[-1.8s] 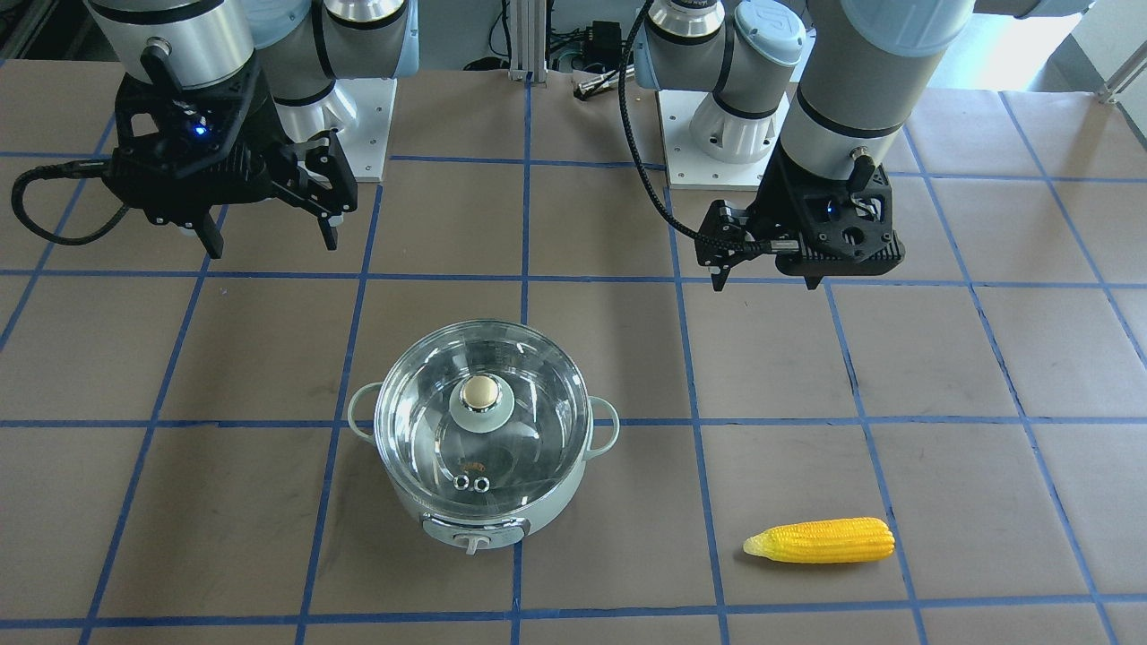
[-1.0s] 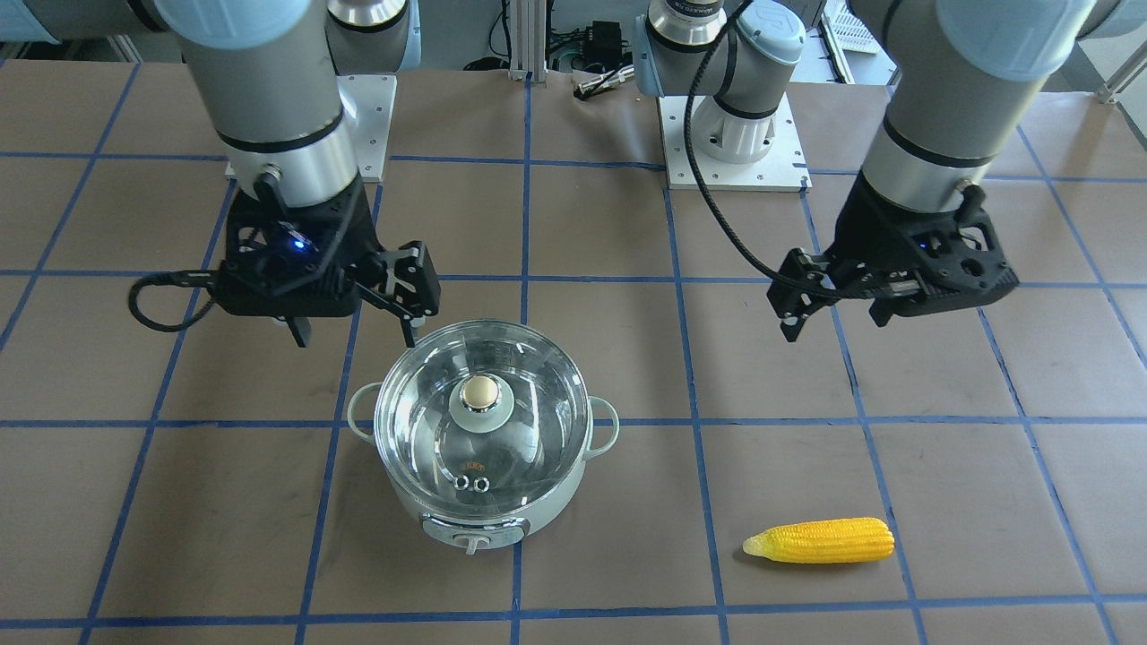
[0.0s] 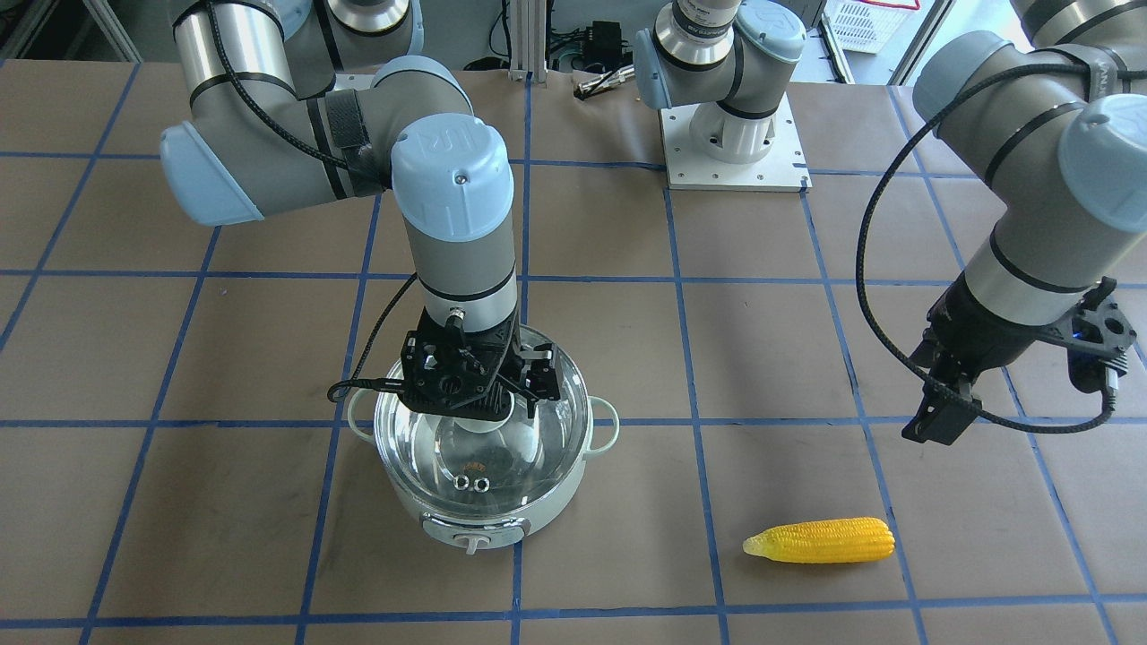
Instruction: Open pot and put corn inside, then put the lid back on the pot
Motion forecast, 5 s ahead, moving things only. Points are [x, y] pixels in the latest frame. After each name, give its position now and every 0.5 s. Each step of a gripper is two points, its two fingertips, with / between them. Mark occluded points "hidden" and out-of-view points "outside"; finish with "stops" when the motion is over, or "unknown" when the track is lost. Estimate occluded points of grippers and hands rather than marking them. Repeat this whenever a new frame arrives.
glass pot lid: [482, 417] [484, 417] [486, 417] [466, 408] [401, 384] [315, 358] [84, 326] [58, 325] [31, 323] [16, 322] [16, 322]
yellow corn cob: [821, 541] [821, 541] [821, 541] [821, 541] [821, 541] [819, 542] [793, 543] [692, 493] [590, 442] [524, 413] [501, 411]
robot's left gripper: [919, 366]/[912, 434] [902, 430]/[911, 501] [870, 476]/[885, 547] [844, 503]/[861, 573] [837, 515]/[854, 584] [828, 520]/[842, 578] [810, 535]/[819, 568] [792, 498]/[802, 533] [642, 438]/[643, 463] [522, 395]/[517, 418] [516, 406]/[512, 429]
robot's right gripper: [530, 410]/[451, 401] [525, 408]/[451, 399] [509, 404]/[468, 399] [508, 400]/[466, 395] [467, 374]/[421, 371] [281, 321]/[227, 323] [83, 302]/[22, 307] [33, 301]/outside stops

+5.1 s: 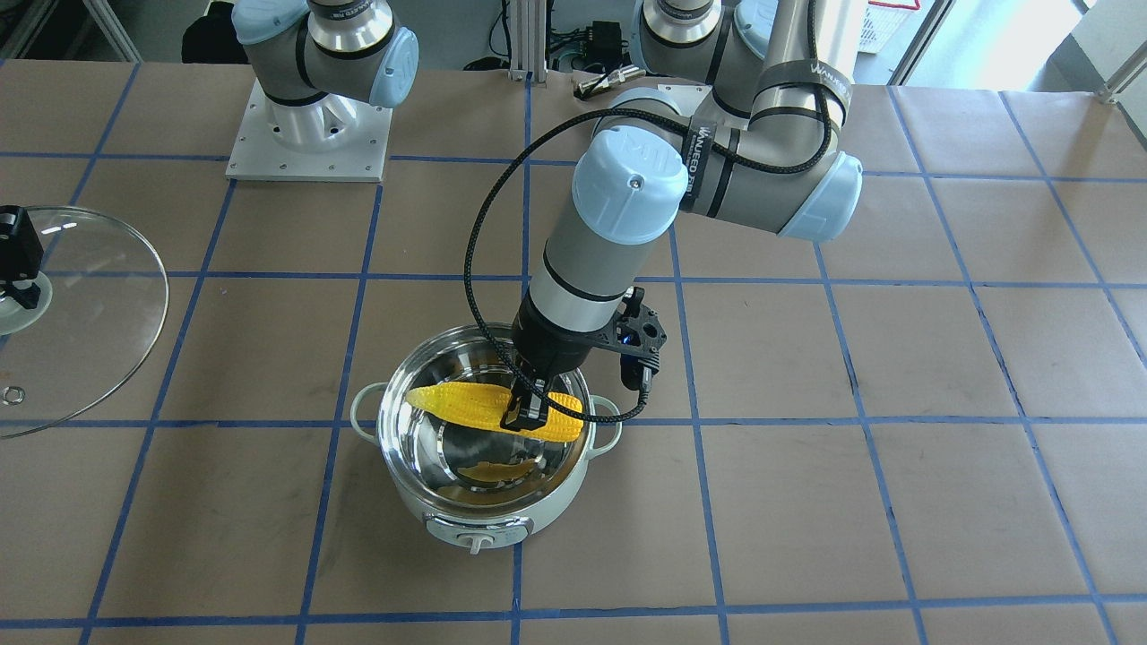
glass pot lid: [16, 322] [17, 322] [19, 322] [20, 322] [20, 322] [29, 322] [66, 328] [261, 368] [426, 402] [451, 407] [476, 412]
yellow corn cob: [495, 410] [495, 419] [496, 427] [496, 435] stops
robot's left gripper: [520, 411]/[518, 434] [509, 404]/[508, 427] [504, 406]/[503, 429] [511, 392]/[508, 444] [514, 379]/[502, 443] [551, 380]/[505, 428] [719, 389]/[664, 425] [846, 363]/[772, 392] [851, 341]/[774, 369] [848, 326]/[765, 343] [841, 320]/[758, 334]
robot's right gripper: [35, 303]/outside [36, 304]/outside [36, 303]/outside [37, 303]/outside [37, 303]/outside [38, 303]/outside [69, 303]/[11, 305] [260, 326]/[207, 326] [462, 384]/[415, 385] [509, 399]/[465, 398] [510, 400]/[467, 399]

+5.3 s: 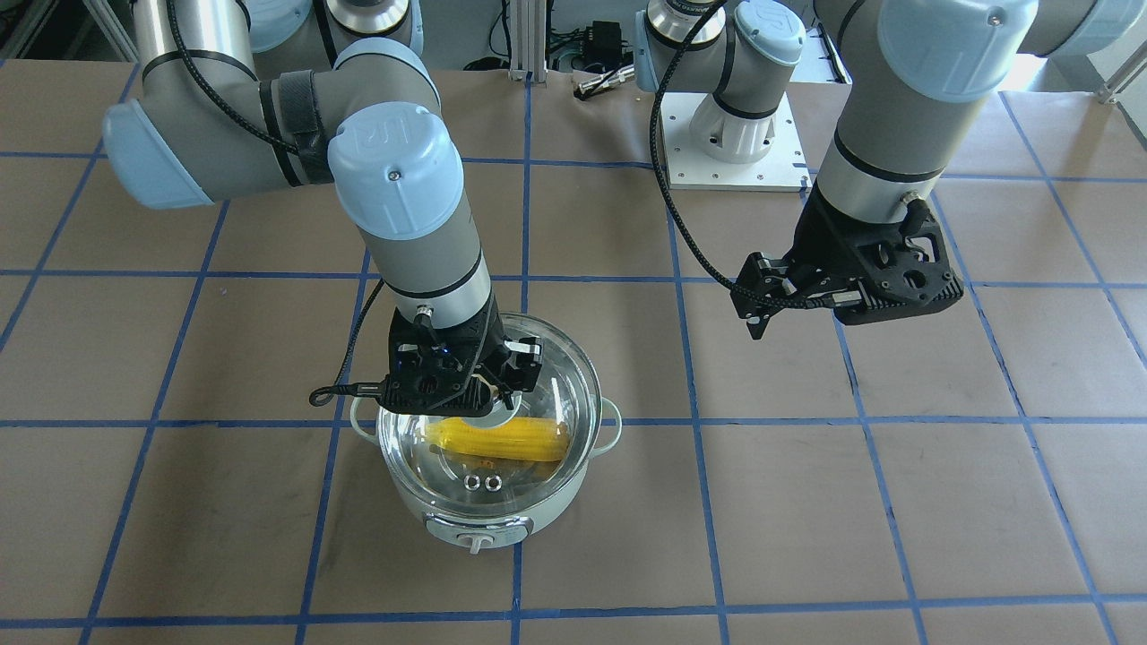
robot's left gripper: [829, 318]/[747, 331] [813, 306]/[732, 315] [803, 305]/[723, 313] [799, 305]/[720, 314] [799, 301]/[721, 310] [801, 300]/[722, 309] [798, 300]/[720, 309] [796, 300]/[718, 309] stops

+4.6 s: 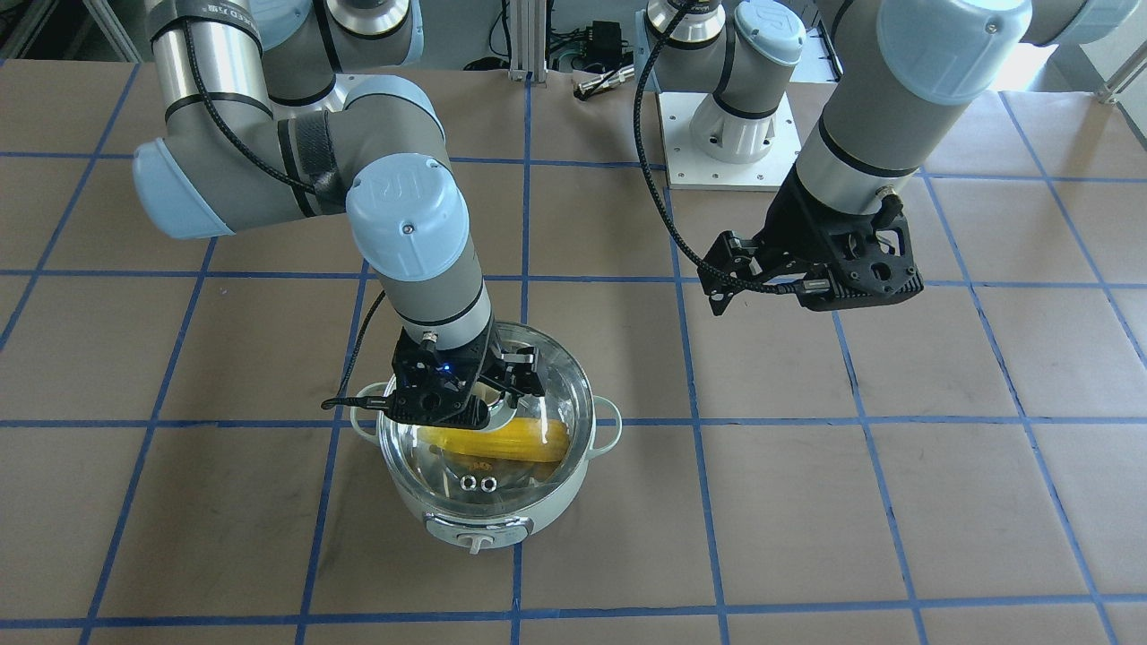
robot's left gripper: [796, 300]/[717, 309] [786, 300]/[708, 308] [785, 301]/[707, 308] [784, 302]/[706, 309] [784, 302]/[706, 310] [785, 302]/[708, 309] [787, 301]/[709, 309] [790, 301]/[712, 309] [816, 272]/[736, 283] [826, 239]/[744, 250] [824, 238]/[743, 250]
robot's right gripper: [516, 401]/[454, 397] [516, 400]/[453, 395] [508, 403]/[450, 398] [498, 409]/[453, 405] [501, 407]/[454, 403] [487, 387]/[407, 383] [354, 275]/[258, 282] [320, 219]/[217, 233] [315, 217]/[211, 232] [315, 225]/[209, 241] [313, 229]/[207, 245]

